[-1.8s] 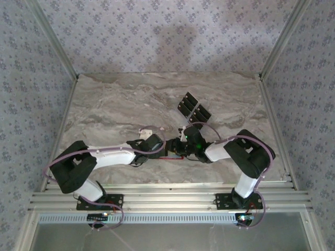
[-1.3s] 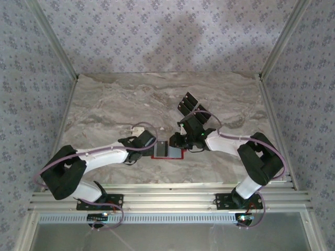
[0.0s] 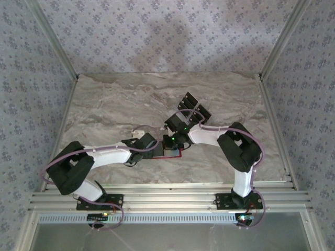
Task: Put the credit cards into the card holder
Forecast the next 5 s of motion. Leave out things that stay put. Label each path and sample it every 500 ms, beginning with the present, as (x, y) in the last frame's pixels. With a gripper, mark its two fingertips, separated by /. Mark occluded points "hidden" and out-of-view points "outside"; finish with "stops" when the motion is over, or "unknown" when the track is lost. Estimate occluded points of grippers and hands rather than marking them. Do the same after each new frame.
robot's left gripper: (128, 149)/(147, 150) (127, 149)/(145, 150) (125, 149)/(143, 149) (133, 146)/(151, 148) (134, 147)/(152, 148) (135, 147)/(153, 149) (140, 149)/(158, 152) (146, 150)/(164, 154) stops
robot's right gripper: (164, 148)/(165, 148) (163, 149)/(163, 149) (160, 148)/(164, 148) (167, 147)/(175, 147) (168, 149)/(175, 149) (162, 147)/(169, 148) (162, 147)/(169, 148) (161, 147)/(168, 148) (162, 146)/(169, 147) (166, 141)/(173, 143) (164, 144)/(171, 145)

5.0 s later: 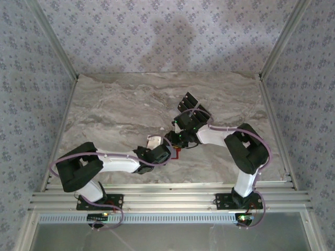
robot's left gripper: (145, 150)/(163, 153) (143, 149)/(161, 152) (140, 147)/(158, 149) (143, 148)/(161, 151) (141, 150)/(159, 152) (141, 150)/(159, 152) (140, 150)/(159, 152) (129, 144)/(148, 143) (125, 147)/(144, 145) (124, 148)/(143, 147) (128, 144)/(147, 143)
robot's right gripper: (164, 144)/(171, 145) (160, 146)/(166, 147) (159, 145)/(166, 146) (159, 146)/(166, 147) (161, 142)/(167, 143) (166, 138)/(173, 139) (162, 141)/(168, 142) (147, 140)/(154, 140) (144, 144)/(151, 144) (150, 141)/(157, 141) (158, 151)/(164, 151)

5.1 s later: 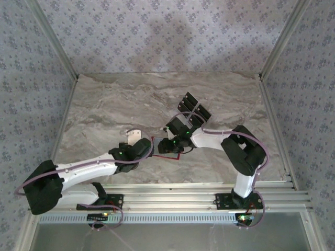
black credit card: (195, 122) hidden (195, 122) (195, 122) (195, 122) (192, 120) (186, 130) (180, 138) (173, 143) stops
robot's left gripper: (128, 144)/(148, 143) (131, 144)/(150, 144) (132, 144)/(151, 144) (132, 144)/(151, 145) (133, 144)/(152, 144) (133, 143)/(152, 144) (137, 140)/(156, 142) (139, 141)/(157, 145) (139, 143)/(156, 146) stops
robot's right gripper: (160, 151)/(167, 151) (168, 123)/(175, 123) (191, 118)/(196, 116) (194, 121)/(200, 119) (195, 121)/(197, 121) (192, 121)/(192, 120) (189, 113)/(189, 113) (182, 140)/(182, 140) (175, 142)/(176, 142) stops

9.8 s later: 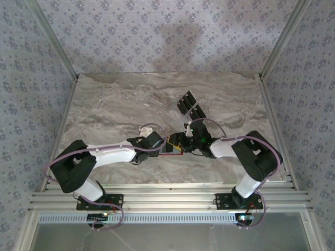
black credit card: (167, 145) (168, 145) (168, 145) (166, 145) (163, 145) (161, 145) (161, 145) (160, 145) (158, 145) stops
robot's left gripper: (135, 144)/(153, 146) (132, 142)/(151, 143) (130, 144)/(148, 145) (130, 145)/(148, 147) (130, 145)/(148, 147) (130, 146)/(148, 147) (126, 146)/(145, 147) (127, 147)/(145, 148) (127, 147)/(145, 148) (126, 147)/(145, 148) (124, 142)/(143, 141)
robot's right gripper: (168, 141)/(173, 145) (172, 140)/(177, 141) (175, 144)/(176, 144) (173, 144)/(173, 144) (169, 144)/(169, 144) (166, 143)/(166, 143) (168, 141)/(168, 141) (168, 145)/(169, 145) (164, 145)/(164, 145) (162, 144)/(168, 144) (173, 144)/(182, 142)

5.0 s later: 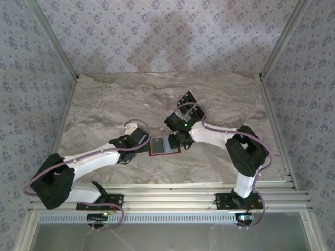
red card holder: (164, 145) (164, 145) (165, 146) (165, 147) (163, 147) (164, 147) (166, 148) (171, 148) stops
robot's left gripper: (124, 142)/(143, 141) (123, 144)/(142, 141) (128, 143)/(146, 142) (141, 143)/(158, 142) (147, 144)/(163, 144) (150, 144)/(165, 143) (153, 145)/(168, 145) (168, 148)/(182, 149) (167, 146)/(182, 149) (146, 141)/(164, 142) (143, 147)/(160, 149)
robot's right gripper: (174, 144)/(182, 142) (174, 142)/(181, 139) (180, 142)/(180, 142) (181, 147)/(182, 147) (181, 147)/(181, 147) (181, 147)/(181, 147) (181, 147)/(181, 147) (181, 147)/(181, 147) (180, 146)/(184, 146) (185, 145)/(185, 145) (186, 145)/(186, 145)

